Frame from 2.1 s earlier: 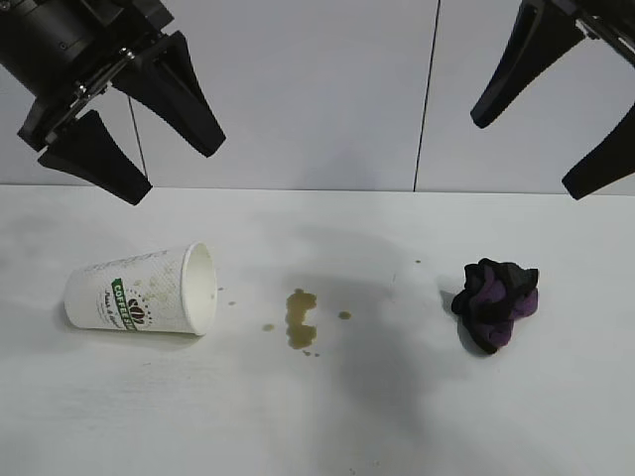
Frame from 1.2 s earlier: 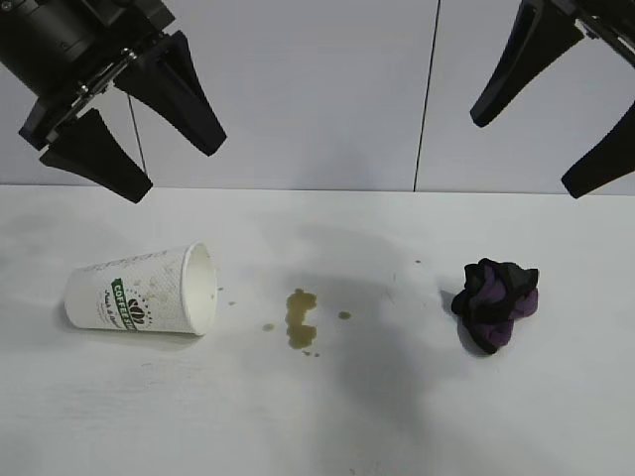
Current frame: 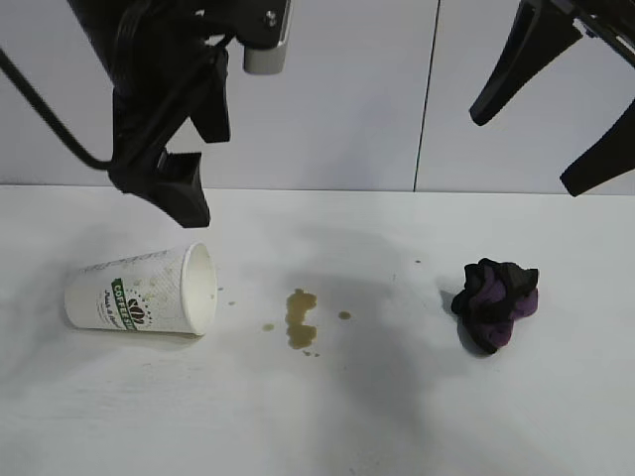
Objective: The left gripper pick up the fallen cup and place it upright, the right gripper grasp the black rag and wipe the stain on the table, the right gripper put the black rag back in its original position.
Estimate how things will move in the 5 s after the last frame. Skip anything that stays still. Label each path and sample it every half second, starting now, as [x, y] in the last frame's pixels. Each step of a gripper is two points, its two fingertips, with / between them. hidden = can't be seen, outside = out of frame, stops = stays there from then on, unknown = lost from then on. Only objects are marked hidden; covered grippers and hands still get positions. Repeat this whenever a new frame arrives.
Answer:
white paper coffee cup: [144, 291] [144, 293] [144, 292] [141, 283] [141, 278] [141, 278] [147, 279] [147, 281] [145, 281] [145, 270] [163, 213]
robot's left gripper: [217, 159]/[197, 212] [193, 232]/[163, 287] [194, 282]/[161, 334] [189, 268]/[153, 318] [188, 263]/[154, 312] [188, 263]/[154, 312] [197, 263]/[164, 315] [197, 262]/[156, 312] [203, 280]/[161, 329] [195, 282]/[167, 320] [241, 177]/[238, 220]

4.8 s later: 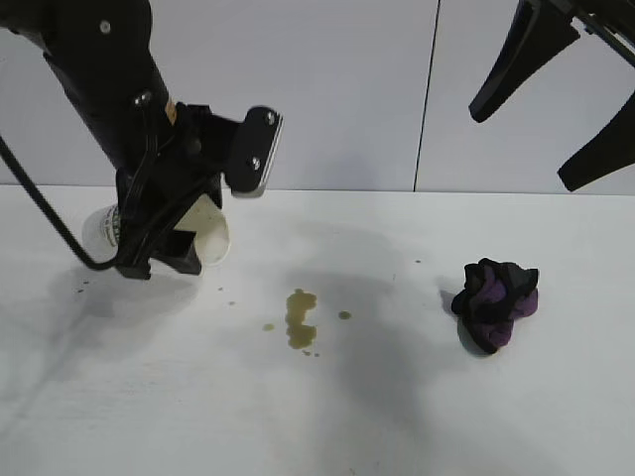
white paper coffee cup: [158, 231] [171, 186] [143, 189] [104, 222] [108, 244] [112, 258] [112, 268] [104, 271] stops
robot's left gripper: [213, 227]/[194, 268] [223, 133]/[244, 162] [154, 135]/[181, 146] [124, 180]/[141, 203] [136, 202]/[149, 227] [138, 211]/[152, 237] [127, 224]/[146, 255] [88, 242]/[103, 279] [5, 313]/[25, 347] outside outside

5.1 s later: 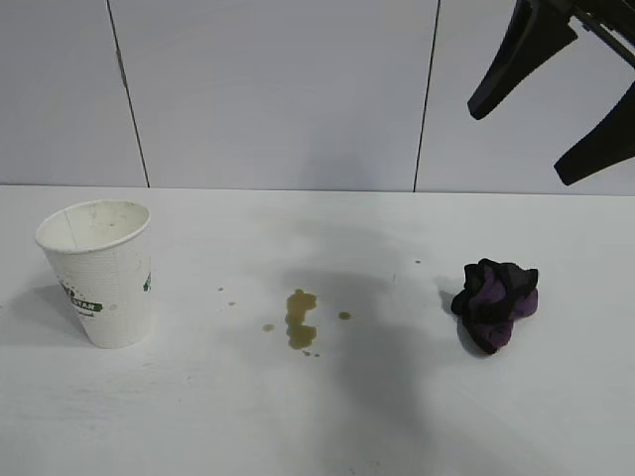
black and purple rag: [495, 302] [495, 302] [495, 302] [495, 302] [497, 300] [495, 294] [439, 296] [348, 301] [256, 307] [231, 286] [260, 305]
robot's right gripper: [496, 130]/[549, 169] [498, 133]/[551, 169] [561, 184]/[615, 201] [525, 249]/[577, 258] [507, 296]/[555, 304] [504, 283]/[509, 284] [454, 261]/[458, 262] [297, 234]/[302, 235] [257, 284]/[262, 284] [233, 263]/[238, 263] [263, 287]/[268, 287]

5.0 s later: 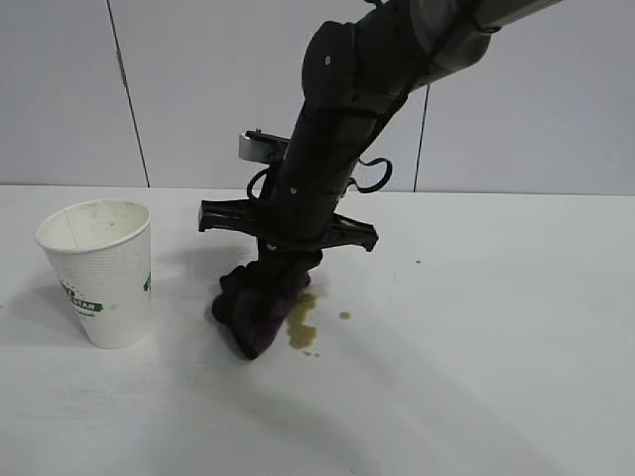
black and purple rag: [260, 305] [356, 307] [296, 337] [292, 317] [385, 302] [402, 290] [434, 256] [429, 252] [397, 267] [381, 318] [374, 309]
robot's right gripper: [263, 287]/[268, 287] [361, 285]/[365, 284] [272, 317]/[277, 317] [302, 285]/[307, 284] [394, 278]/[398, 277] [403, 263]/[407, 261] [444, 232]/[448, 230] [433, 237]/[437, 236] [396, 243]/[400, 243] [384, 297]/[388, 296] [353, 253]/[393, 252]

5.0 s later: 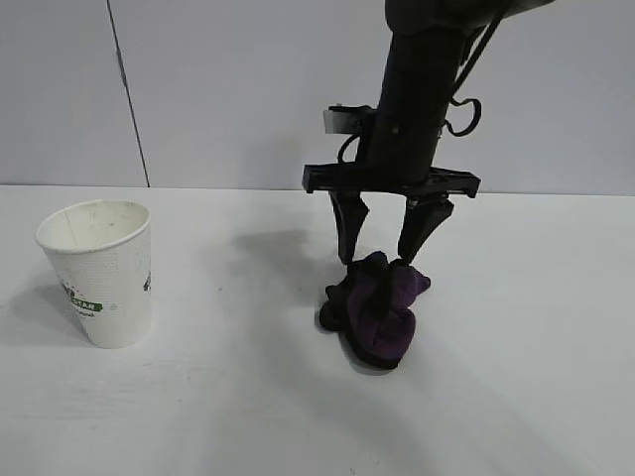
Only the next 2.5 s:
robot's right gripper: [355, 258]/[392, 257] [462, 117]/[507, 103] outside stops

